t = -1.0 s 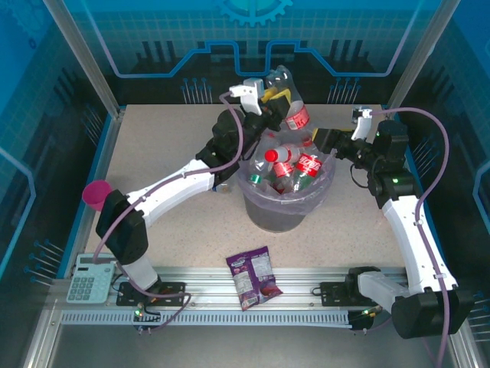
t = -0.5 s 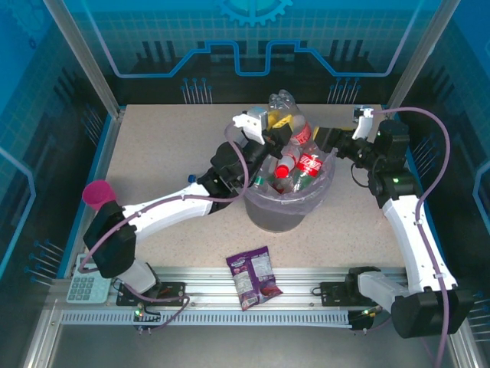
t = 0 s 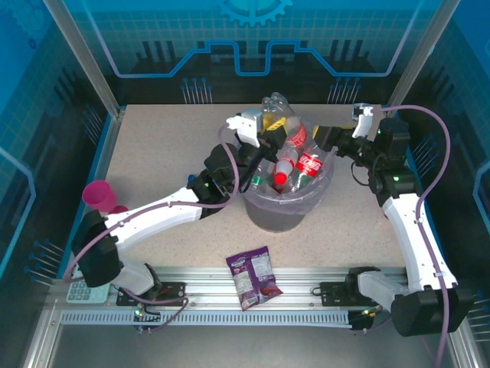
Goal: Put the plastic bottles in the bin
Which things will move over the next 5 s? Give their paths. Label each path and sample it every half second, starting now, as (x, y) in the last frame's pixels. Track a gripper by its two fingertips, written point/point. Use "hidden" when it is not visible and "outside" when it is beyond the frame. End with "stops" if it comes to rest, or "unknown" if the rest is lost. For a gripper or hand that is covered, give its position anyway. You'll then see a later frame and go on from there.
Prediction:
large clear bottle with red label: (286, 127) (275, 124) (293, 126) (296, 130) (295, 137) (290, 146) (283, 153) stops
slim bottle with white and red label: (286, 163) (281, 173) (278, 172) (279, 171) (278, 169) (277, 166) stops
robot's left gripper: (274, 118)/(283, 121) (260, 114)/(269, 116) (284, 112)/(293, 115) (288, 119)/(300, 122) (289, 120)/(299, 124) (290, 135)/(301, 140) (282, 131)/(303, 139) (237, 117)/(258, 118) (172, 161)/(192, 148) (194, 182)/(209, 165) (203, 188)/(213, 174)

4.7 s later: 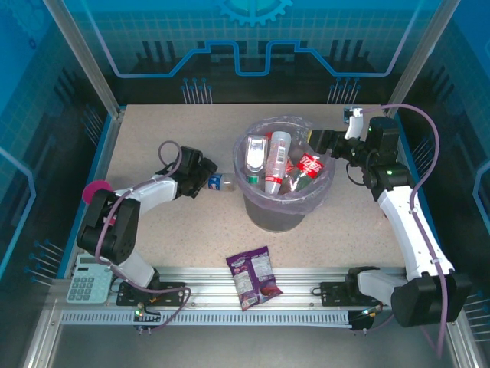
small bottle with blue label and cap: (214, 182) (213, 178) (209, 166) (210, 126) (266, 128) (283, 153) (291, 163) stops
robot's left gripper: (198, 186)/(212, 169) (205, 187)/(213, 175) (198, 174)/(206, 164) (188, 117)/(200, 114) (261, 121)/(272, 126) (283, 150)/(292, 156) (283, 152)/(297, 161) (279, 145)/(296, 156) (234, 128)/(254, 135) (165, 163)/(194, 162) (162, 165)/(190, 164)
robot's right gripper: (310, 133)/(326, 134) (310, 135)/(326, 136) (310, 135)/(326, 136) (310, 135)/(326, 135) (311, 134)/(327, 135) (310, 134)/(327, 135) (309, 134)/(326, 134) (313, 127)/(332, 127) (334, 138)/(353, 139) (342, 165)/(368, 170) (330, 175)/(355, 178)

